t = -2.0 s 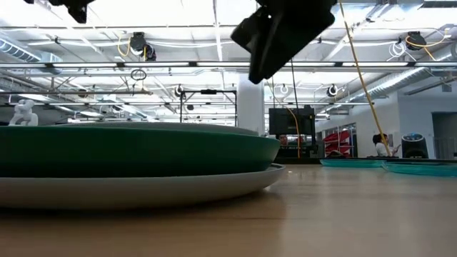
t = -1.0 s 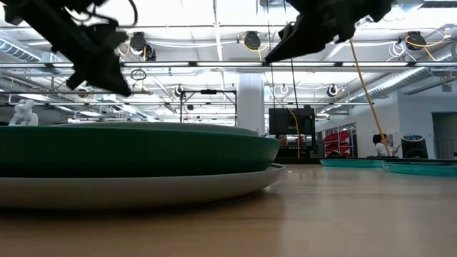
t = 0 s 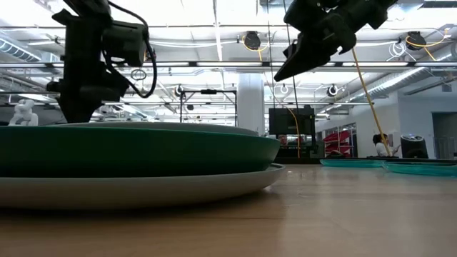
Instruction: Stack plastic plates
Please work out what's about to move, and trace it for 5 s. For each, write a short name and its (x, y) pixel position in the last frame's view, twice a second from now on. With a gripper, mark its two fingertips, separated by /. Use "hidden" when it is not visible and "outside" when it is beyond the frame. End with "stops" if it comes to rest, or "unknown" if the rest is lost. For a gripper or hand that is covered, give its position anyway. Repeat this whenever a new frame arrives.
pink plate: hidden hidden hidden hidden hidden hidden hidden hidden hidden (162, 102) (182, 87)
robot's left gripper: (78, 137)/(80, 137) (80, 136)/(83, 138) (80, 136)/(85, 139) (70, 146)/(75, 149) (74, 150)/(79, 152) (75, 155)/(80, 157) (64, 165)/(70, 167) (72, 161)/(73, 161) (109, 119)/(110, 119) (146, 83)/(146, 83) (157, 71)/(157, 71)
robot's right gripper: (276, 78)/(275, 79) (277, 79)/(275, 79) (281, 83)/(280, 84) (281, 83)/(280, 84) (281, 83)/(280, 84) (281, 83)/(280, 84) (281, 83)/(280, 84) (281, 83)/(280, 84) (277, 79)/(276, 80) (244, 81)/(246, 83) (235, 80)/(243, 88)

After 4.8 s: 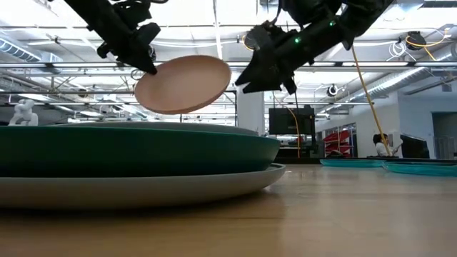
pink plate: (183, 85) (181, 89) (179, 94) (184, 91) (188, 89) (191, 87) (197, 75) (202, 72) (206, 81) (209, 80) (205, 91)
robot's left gripper: (156, 73)/(156, 73) (159, 74)/(159, 74) (152, 76)/(152, 76) (155, 73)/(156, 73) (163, 72)/(163, 72) (163, 72)/(166, 72) (160, 61)/(167, 60) (162, 57)/(172, 53) stops
robot's right gripper: (236, 84)/(243, 91) (230, 73)/(238, 83) (230, 71)/(238, 81) (225, 77)/(233, 86) (220, 81)/(227, 89) (223, 84)/(224, 85) (231, 72)/(232, 73) (235, 71)/(235, 72) (238, 78)/(238, 79) (240, 83)/(241, 85) (241, 82)/(242, 85)

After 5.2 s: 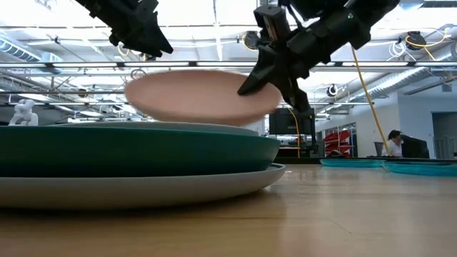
pink plate: (203, 98) (199, 119) (149, 126) stops
translucent teal plate: (426, 169) (426, 169) (426, 169) (426, 169) (426, 169) (426, 169) (404, 160) (352, 135) (295, 119) (235, 109) (176, 99)
robot's right gripper: (239, 93)/(241, 97) (231, 85)/(239, 100) (230, 82)/(238, 99) (268, 106)/(278, 118) (384, 141)/(394, 139) (381, 160)/(391, 156) (389, 172)/(391, 171) (354, 136)/(354, 136) (263, 48)/(263, 48) (247, 51)/(247, 51) (234, 44)/(230, 49)

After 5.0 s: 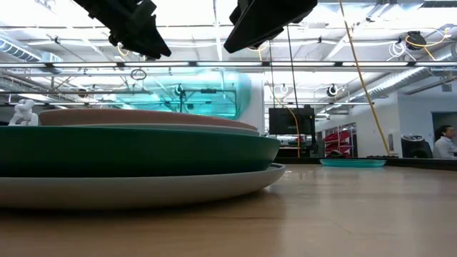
translucent teal plate: (353, 163) (353, 163) (353, 163) (353, 163) (353, 163) (353, 163) (354, 163) (340, 156) (292, 124) (245, 91) (212, 106)
robot's right gripper: (234, 44)/(230, 49) (252, 70)/(247, 75) (294, 117)/(294, 115) (300, 124)/(300, 122) (324, 146)/(328, 146) (324, 150)/(330, 148) (326, 165)/(331, 162) (327, 164)/(328, 163) (305, 135)/(305, 135) (257, 73)/(257, 73) (219, 53)/(219, 53)

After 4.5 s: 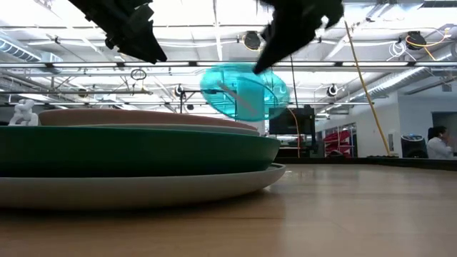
translucent teal plate: (245, 91) (212, 106) (179, 120) (173, 123) stops
robot's left gripper: (157, 62)/(166, 60) (157, 62)/(167, 59) (157, 63)/(166, 59) (141, 81)/(154, 78) (138, 111)/(154, 110) (128, 145)/(144, 148) (124, 159)/(139, 164) (124, 162)/(138, 168) (123, 161)/(137, 168) (121, 152)/(133, 161) (119, 154)/(131, 162)
robot's right gripper: (257, 73)/(257, 73) (219, 53)/(219, 53) (218, 52)/(212, 56) (287, 81)/(280, 82) (283, 41)/(281, 41) (301, 37)/(299, 38) stops

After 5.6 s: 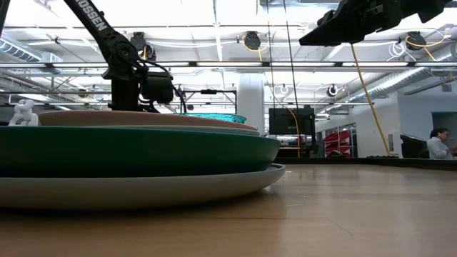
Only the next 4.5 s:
translucent teal plate: hidden hidden hidden hidden hidden hidden hidden (183, 44) (172, 41) (158, 64)
robot's left gripper: (120, 158)/(133, 165) (123, 158)/(133, 164) (126, 160)/(130, 162) (129, 161)/(130, 162) (134, 157)/(134, 157) (158, 133)/(158, 133) (175, 99)/(175, 99) (175, 15)/(175, 15) outside outside

